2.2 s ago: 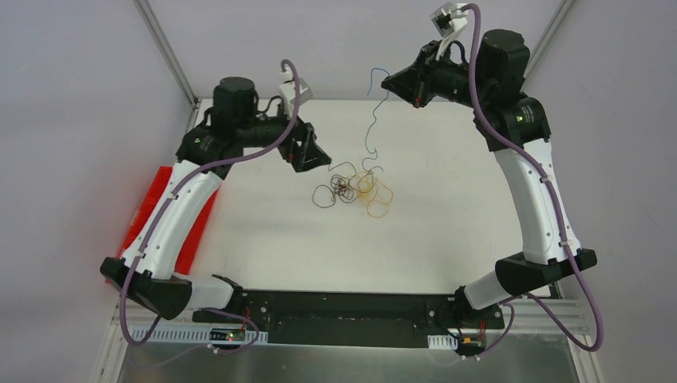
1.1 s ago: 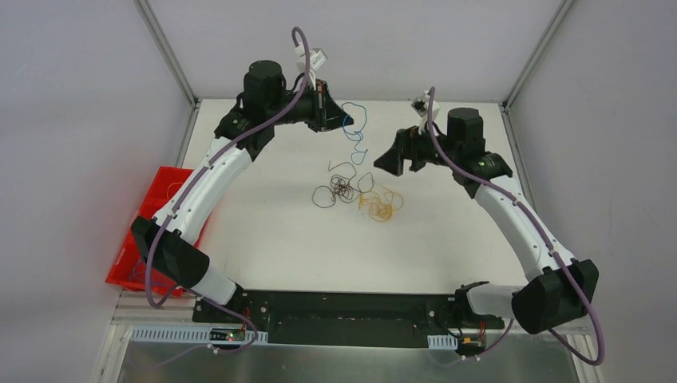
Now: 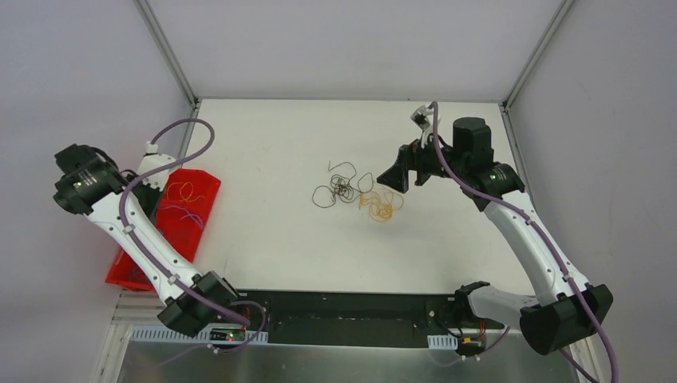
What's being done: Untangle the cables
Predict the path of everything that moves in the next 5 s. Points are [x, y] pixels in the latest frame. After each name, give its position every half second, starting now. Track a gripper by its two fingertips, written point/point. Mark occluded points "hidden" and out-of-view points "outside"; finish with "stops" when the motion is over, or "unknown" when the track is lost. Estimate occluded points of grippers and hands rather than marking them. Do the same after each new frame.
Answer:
blue cable: [180, 217] [149, 243] [140, 260] [146, 269] [149, 269] stops
long dark cable: [336, 191] [336, 191] [336, 191] [336, 191] [336, 191] [336, 191] [336, 191] [336, 191] [339, 193] [363, 182] [354, 184]
robot's left gripper: [153, 222]/[154, 222] [132, 246]/[133, 247] [121, 248]/[122, 249] [124, 249]/[134, 261] [169, 206]/[183, 227] [291, 177]/[304, 184] [329, 183]/[337, 183] [336, 183]/[340, 182] [339, 181]/[339, 181] [281, 125]/[281, 124] [291, 148]/[305, 144]
robot's right gripper: [378, 179]/[395, 165] [378, 183]/[395, 169] [379, 185]/[396, 171] [379, 185]/[396, 171] [380, 193]/[398, 181] [383, 202]/[400, 198] [370, 191]/[384, 191] [349, 188]/[358, 188] [349, 191]/[351, 191] [377, 186]/[377, 186] [370, 183]/[370, 183]

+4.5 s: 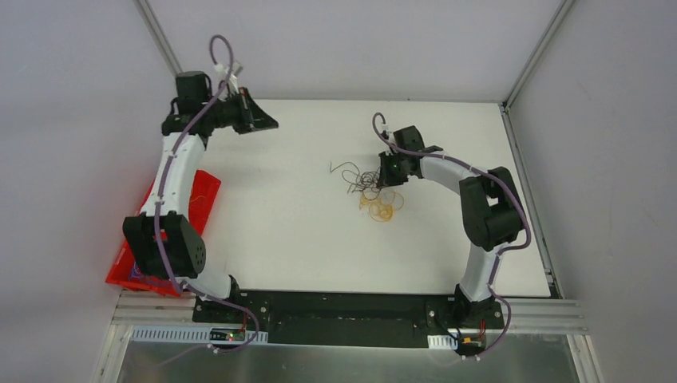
long dark cable: [363, 182] [354, 184] [349, 186] [353, 180] [353, 170] [338, 154] [324, 138] [316, 129] [315, 129] [308, 120] [291, 101]
short brown cable: [359, 178] [359, 182] [358, 183] [361, 183] [362, 184] [351, 184] [340, 184] [334, 182] [332, 185] [336, 184] [348, 178]
yellow cable: [380, 207] [381, 209] [382, 210] [382, 210] [380, 209] [372, 208] [365, 207] [361, 206] [361, 206] [363, 206] [372, 203]
yellow cable: [382, 203] [384, 205] [385, 205] [385, 205] [382, 203] [374, 202] [366, 201] [361, 200] [361, 199] [362, 200] [371, 196]
robot's left gripper: [279, 123]/[280, 123] [292, 149]/[306, 145] [329, 186]/[341, 180] [339, 178]/[339, 178] [336, 141]/[336, 141] [301, 81]/[301, 81] [286, 44]/[286, 45] [289, 40]/[289, 41] [290, 42]/[290, 42] [265, 17]/[266, 17] outside
robot's right gripper: [378, 186]/[378, 186] [369, 183]/[369, 183] [359, 185]/[359, 185] [367, 176]/[367, 176] [375, 176]/[378, 176] [379, 180]/[383, 180] [380, 188]/[395, 184] [355, 191]/[365, 170] [332, 194]/[335, 175] [349, 193]/[349, 193] [386, 190]/[386, 190]

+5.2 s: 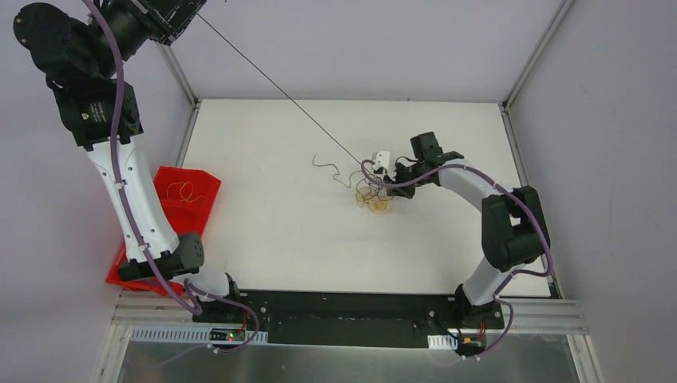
long dark cable: [288, 97] [306, 142] [325, 187] [336, 215] [329, 196] [323, 177] [304, 194] [299, 221] [305, 222] [304, 223] [284, 186]
short brown cable: [350, 177] [353, 185] [356, 193] [359, 198] [361, 194] stops
yellow cable: [372, 196] [372, 201] [372, 207] [371, 209] [373, 204] [374, 198] stops
robot's left gripper: outside [227, 96]/[228, 96] [280, 179]/[293, 203] [341, 177]/[346, 197] [355, 166]/[355, 167] [313, 131]/[313, 131] [285, 156]/[286, 156] [287, 216]/[288, 216] [299, 205]/[311, 211] [300, 210]/[315, 223] [298, 205]/[299, 206]
robot's right gripper: [388, 194]/[388, 194] [387, 159]/[387, 159] [364, 177]/[364, 177] [355, 193]/[355, 193] [354, 200]/[356, 193] [377, 190]/[377, 190] [394, 202]/[394, 201] stops

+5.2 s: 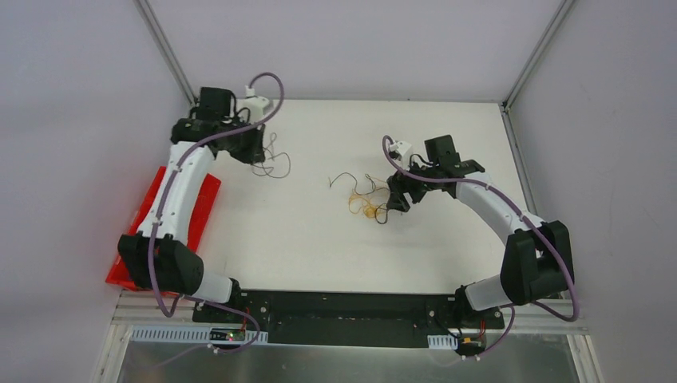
long dark cable: [270, 160] [166, 191] [159, 216] [165, 226] stops
yellow cable: [368, 206] [368, 206] [368, 206] [368, 206] [368, 206] [368, 206] [368, 206] [368, 206] [367, 206] [362, 199] [333, 152]
robot's left gripper: [264, 159]/[265, 159] [172, 173]/[173, 174] [156, 209]/[157, 209] [161, 218]/[162, 218] [146, 218]/[163, 222] [226, 164]/[246, 174] [347, 181]/[356, 185] [355, 192]/[365, 195] [346, 197]/[356, 200] [350, 197]/[351, 197] [292, 108]/[293, 108]
robot's right gripper: [387, 206]/[399, 191] [387, 204]/[403, 184] [388, 206]/[404, 186] [389, 207]/[404, 187] [389, 208]/[405, 188] [394, 202]/[411, 192] [392, 202]/[403, 201] [384, 199]/[395, 201] [382, 200]/[389, 201] [390, 199]/[393, 199] [410, 196]/[410, 196]

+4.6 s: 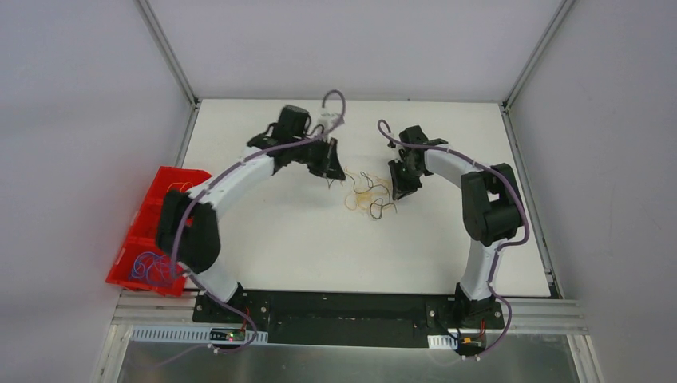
short brown cable: [366, 193] [368, 193] [375, 188] [383, 190] [389, 191] [389, 191] [389, 191] [389, 191] [385, 193] [369, 201] [369, 209]
yellow cable: [361, 196] [323, 136] [290, 109] [218, 112] [143, 116] [160, 130] [172, 166] [176, 184] [196, 190] stops
yellow cable: [374, 195] [387, 192] [400, 191] [407, 194] [414, 198] [412, 199] [408, 200] [408, 200] [398, 200] [372, 203] [373, 206]
robot's left gripper: [344, 176]/[345, 176] [275, 93]/[276, 93] [189, 43]/[190, 43] [111, 54]/[112, 53] [95, 73]/[97, 73] [128, 104]/[129, 104] [143, 137]/[144, 137] [159, 155]/[160, 155] [204, 154]/[226, 154] [338, 185]/[351, 190] [368, 199]/[377, 209]
robot's right gripper: [395, 198]/[398, 198] [414, 196]/[414, 196] [430, 195]/[430, 195] [444, 198]/[444, 198] [453, 201]/[453, 201] [446, 206]/[446, 206] [439, 209]/[439, 209] [438, 207]/[438, 207] [420, 209]/[420, 209] [395, 205]/[395, 205] [386, 200]/[386, 200]

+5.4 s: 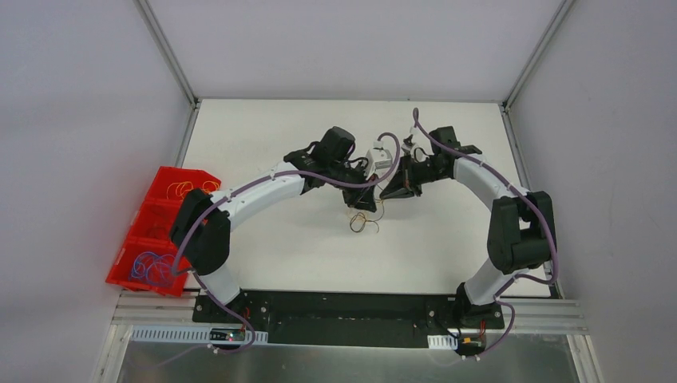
short brown cable: [366, 211] [365, 211] [363, 211] [361, 211] [357, 198] [359, 200] stops
yellow cable: [368, 207] [367, 207] [365, 207] [363, 206] [365, 177] [368, 166] [315, 108] [234, 151] [201, 165] [171, 180] [181, 191]
robot's left gripper: [376, 206]/[377, 209] [366, 206]/[369, 212] [367, 196]/[371, 208] [370, 204]/[370, 205] [376, 164]/[376, 164] [381, 146]/[381, 147] [319, 82]/[320, 82] [212, 100]/[213, 101] [153, 122]/[154, 121] [149, 128]/[150, 128] [172, 168]/[173, 168]
robot's right gripper: [381, 196]/[381, 196] [379, 192]/[379, 192] [375, 195]/[375, 195] [374, 191]/[375, 191] [400, 164]/[417, 147] [359, 175]/[369, 151] [365, 208]/[378, 183] [372, 207]/[386, 181] [374, 210]/[389, 184] [377, 213]/[392, 188] [379, 213]/[394, 188]

